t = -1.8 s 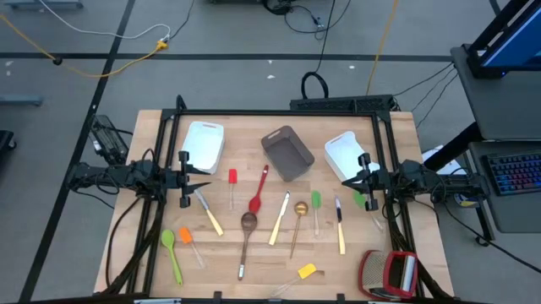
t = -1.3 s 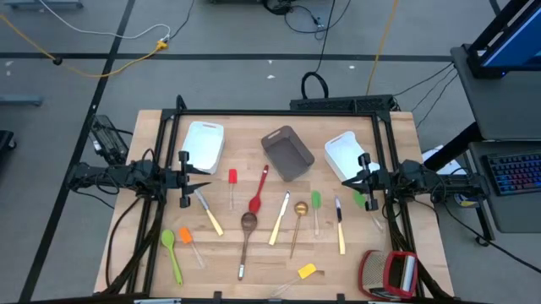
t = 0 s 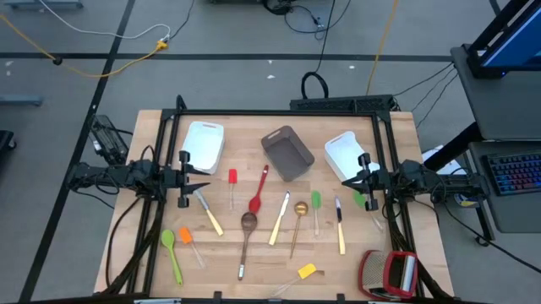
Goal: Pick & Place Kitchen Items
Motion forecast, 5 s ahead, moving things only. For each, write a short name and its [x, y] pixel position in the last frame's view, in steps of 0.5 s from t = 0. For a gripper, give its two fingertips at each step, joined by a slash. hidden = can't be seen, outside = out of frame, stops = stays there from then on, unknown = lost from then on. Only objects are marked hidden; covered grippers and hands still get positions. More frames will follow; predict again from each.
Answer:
robot's left gripper: [210, 176]/[210, 184] [210, 167]/[211, 175] [203, 149]/[207, 156] [201, 147]/[205, 153] [206, 153]/[208, 158] [207, 159]/[208, 165] [208, 164]/[208, 170] [205, 160]/[205, 167] [216, 159]/[216, 166] [228, 167]/[229, 174] [229, 165]/[230, 173]
robot's right gripper: [340, 186]/[340, 186] [340, 186]/[340, 186] [340, 186]/[340, 186] [340, 186]/[340, 186] [340, 186]/[340, 186] [340, 186]/[340, 186] [340, 186]/[340, 186] [341, 186]/[341, 185] [348, 180]/[347, 180] [359, 172]/[359, 171] [352, 165]/[353, 158]

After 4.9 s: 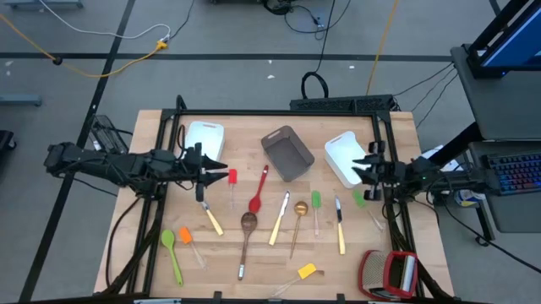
red silicone spatula with clear handle: [232, 187] [232, 187] [232, 187] [232, 187] [232, 186] [232, 186] [232, 186] [232, 185] [229, 175] [223, 161] [220, 152]
robot's left gripper: [228, 166]/[229, 173] [229, 162]/[231, 170] [235, 178]/[238, 184] [232, 184]/[237, 188] [230, 179]/[236, 181] [229, 176]/[236, 178] [227, 175]/[237, 177] [227, 178]/[234, 179] [234, 176]/[236, 176] [235, 158]/[236, 158] [219, 132]/[221, 133]
robot's right gripper: [353, 166]/[354, 160] [321, 168]/[322, 159] [297, 175]/[298, 165] [294, 178]/[295, 166] stops

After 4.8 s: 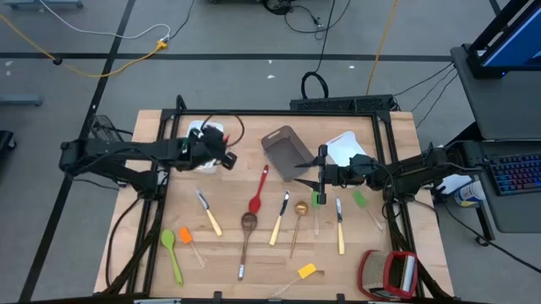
robot's left gripper: [225, 140]/[227, 141] [212, 131]/[213, 133] [212, 136]/[213, 137] [217, 140]/[218, 142] [215, 139]/[219, 142] [212, 140]/[218, 145] [214, 136]/[220, 141] [221, 156]/[226, 160] [214, 179]/[219, 184] [207, 189]/[213, 192] [207, 198]/[213, 202]

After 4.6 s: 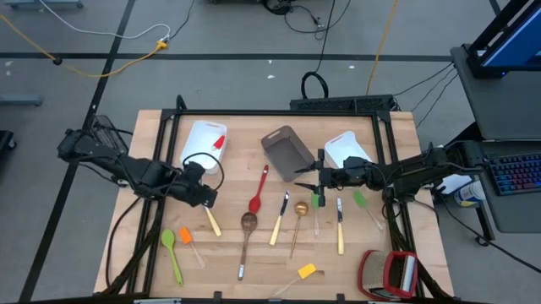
robot's left gripper: [207, 190]/[213, 194] [206, 201]/[213, 204] [203, 211]/[210, 213] [203, 218]/[211, 219] [207, 225]/[214, 227] [208, 226]/[215, 227] [190, 241]/[199, 241] [179, 242]/[188, 241] [178, 235]/[186, 234] [190, 221]/[198, 221] [193, 230]/[201, 229]
robot's right gripper: [294, 182]/[294, 172] [294, 182]/[294, 172] [294, 182]/[294, 172] [294, 182]/[294, 172] [294, 184]/[294, 174] [296, 193]/[294, 183] stops

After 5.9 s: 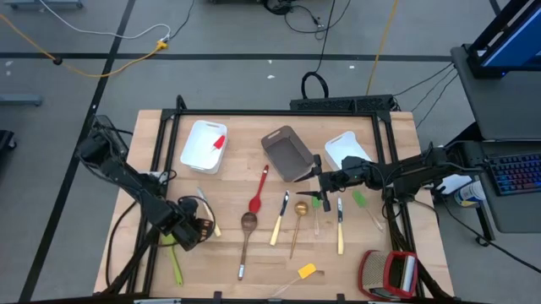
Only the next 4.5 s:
red silicone spatula with clear handle: [211, 149] [211, 149] [211, 149] [211, 149] [211, 149] [211, 149] [211, 147] [208, 138] stops
orange silicone brush with clear handle: hidden hidden hidden hidden hidden [199, 178] [202, 148] [203, 131] hidden hidden
white plastic bin: [204, 147] [204, 147] [204, 147] [204, 147] [204, 147] [204, 147] [204, 143] [200, 134] [199, 135] [196, 140]
robot's left gripper: [193, 226]/[202, 228] [195, 226]/[206, 231] [194, 225]/[199, 228] [195, 222]/[197, 223] [194, 200]/[196, 201] [204, 169]/[205, 170] [216, 137]/[217, 138] [212, 116]/[214, 117] [199, 115]/[201, 116] [205, 130]/[207, 131]

